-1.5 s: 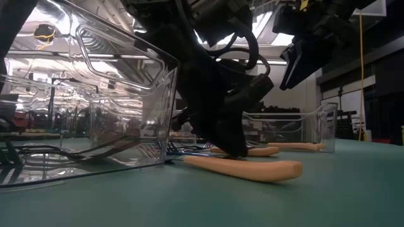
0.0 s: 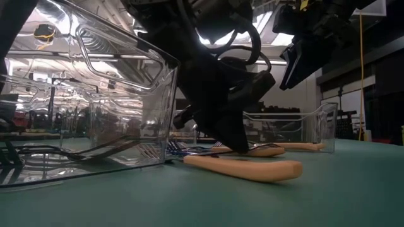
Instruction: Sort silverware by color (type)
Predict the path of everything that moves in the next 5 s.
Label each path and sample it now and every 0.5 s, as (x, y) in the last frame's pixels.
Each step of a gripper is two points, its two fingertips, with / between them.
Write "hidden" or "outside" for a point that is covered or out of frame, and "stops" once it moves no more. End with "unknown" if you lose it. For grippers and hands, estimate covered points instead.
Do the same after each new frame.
black metal fork: (227, 150) (229, 150) (231, 150) (232, 142) (228, 102) (226, 78) hidden hidden (34, 103) (21, 138) (15, 152)
robot's left gripper: (244, 151)/(246, 151) (245, 153)/(247, 153) (240, 158)/(245, 158) (244, 154)/(245, 154) (248, 117)/(248, 116) (217, 53)/(217, 53) (111, 4)/(110, 3) (32, 35)/(30, 34) (27, 105)/(25, 104) (26, 128)/(15, 129) (31, 129)/(9, 129)
robot's right gripper: (287, 88)/(282, 89) (287, 88)/(282, 89) (287, 88)/(282, 89) (287, 88)/(282, 89) (300, 87)/(294, 88) (302, 63)/(297, 67) (275, 54)/(271, 58) (250, 63)/(247, 68) (234, 80)/(233, 84) (210, 82)/(209, 87) (194, 96)/(196, 103)

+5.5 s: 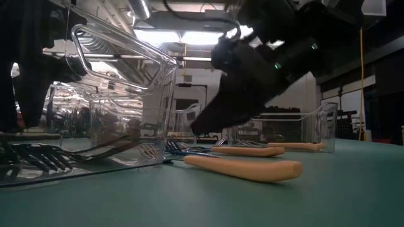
blue metal fork: (188, 152) (188, 152) (188, 152) (188, 152) (188, 152) (189, 152) (190, 148) (184, 130) (171, 100) (167, 77) (168, 81)
robot's left gripper: (29, 128)/(12, 128) (29, 128)/(12, 128) (29, 128)/(12, 128) (30, 128)/(12, 128) (33, 127)/(16, 128) (31, 128)/(15, 128) (48, 85)/(32, 82) (64, 37)/(48, 29) (56, 8)/outside (62, 12)/(52, 2) (67, 13)/(58, 4)
robot's right gripper: (191, 127)/(193, 131) (188, 141)/(192, 142) (189, 147)/(194, 147) (191, 163)/(196, 162) (192, 169)/(195, 168) (194, 169)/(195, 169) (192, 146)/(193, 146) (183, 130)/(185, 131) (165, 99)/(167, 100) (162, 72)/(164, 74) (162, 76)/(164, 78)

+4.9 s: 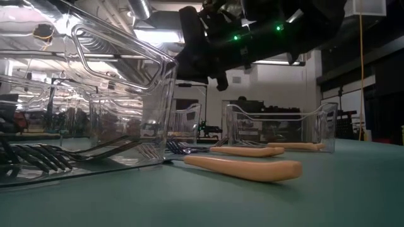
blue metal fork: (167, 76) (172, 101) (175, 120) (178, 133) (181, 146) (181, 149) (176, 149) (166, 149) stops
robot's left gripper: (67, 13)/(58, 4) (72, 14)/(63, 6) (72, 14)/(64, 6) (74, 13)/(66, 5) (77, 14)/(69, 6) (77, 14)/(69, 6) (77, 14)/(69, 6) (77, 14)/(69, 6) (78, 14)/(70, 6) (80, 11)/(72, 3) (80, 11)/(72, 3)
robot's right gripper: (162, 73)/(164, 74) (171, 102)/(173, 103) (173, 116)/(178, 119) (176, 141)/(181, 142) (181, 146)/(186, 146) (180, 149)/(184, 149) (172, 140)/(177, 142) (163, 126)/(168, 129) (162, 136)/(168, 138) (151, 148)/(158, 147) (149, 145)/(156, 146)

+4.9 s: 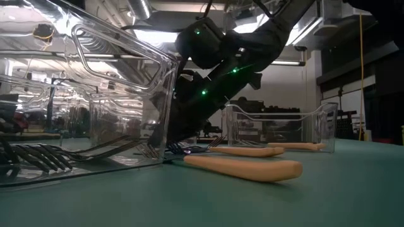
blue metal fork: (164, 149) (163, 149) (163, 149) (162, 149) (159, 123) (154, 85) (150, 38) (149, 15) stops
robot's left gripper: (80, 11)/(72, 3) (80, 11)/(72, 3) (80, 11)/(72, 3) (81, 12)/(73, 3) outside outside outside outside outside (142, 0)/outside (144, 1)/outside
robot's right gripper: (150, 147)/(157, 147) (149, 138)/(157, 138) (155, 152)/(163, 151) (159, 153)/(160, 153) (161, 140)/(161, 140) (160, 79)/(160, 79) (148, 36)/(148, 36) (149, 6)/(149, 6) stops

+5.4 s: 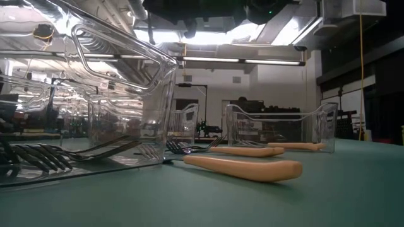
blue metal fork: (148, 15) (143, 12) (143, 28) (143, 79) (147, 111) (150, 120) (151, 123) (149, 127) (146, 134) (143, 139) (143, 139)
robot's left gripper: outside (144, 0)/(144, 0) (148, 16)/(148, 16) (156, 57)/(156, 57) (158, 103)/(158, 103) (155, 122)/(155, 122) (163, 124)/(164, 124) (163, 124)/(164, 124) (151, 134)/(151, 134) (150, 127)/(151, 129) (164, 105)/(165, 106)
robot's right gripper: (147, 4)/(147, 4) (145, 4)/(149, 10) (170, 41)/(175, 45) (212, 82)/(213, 84) (242, 104)/(240, 103) (247, 112)/(245, 110) (247, 112)/(244, 110) (246, 111)/(244, 110) (246, 111)/(244, 110) (248, 112)/(245, 111) (241, 107)/(240, 109)

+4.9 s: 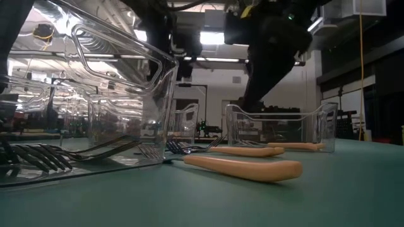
robot's left gripper: (161, 112)/(163, 113) (171, 69)/(172, 69) (175, 37)/(176, 35) (169, 16)/(170, 13) outside outside outside outside outside stops
robot's right gripper: (245, 110)/(244, 110) (228, 93)/(228, 100) (187, 101)/(191, 109) (189, 111)/(195, 117) (192, 115)/(199, 120) (188, 112)/(194, 117) (184, 104)/(192, 111) (194, 127)/(202, 132) (190, 148)/(199, 150) (190, 163)/(199, 164) (197, 168)/(206, 168)

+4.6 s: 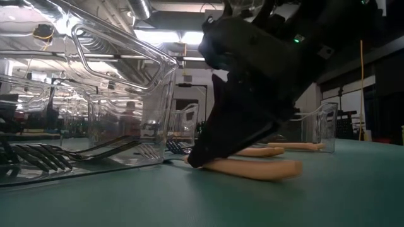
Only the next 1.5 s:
robot's right gripper: (190, 164)/(199, 164) (200, 170)/(209, 169) (209, 171)/(211, 171) (211, 164)/(212, 164)

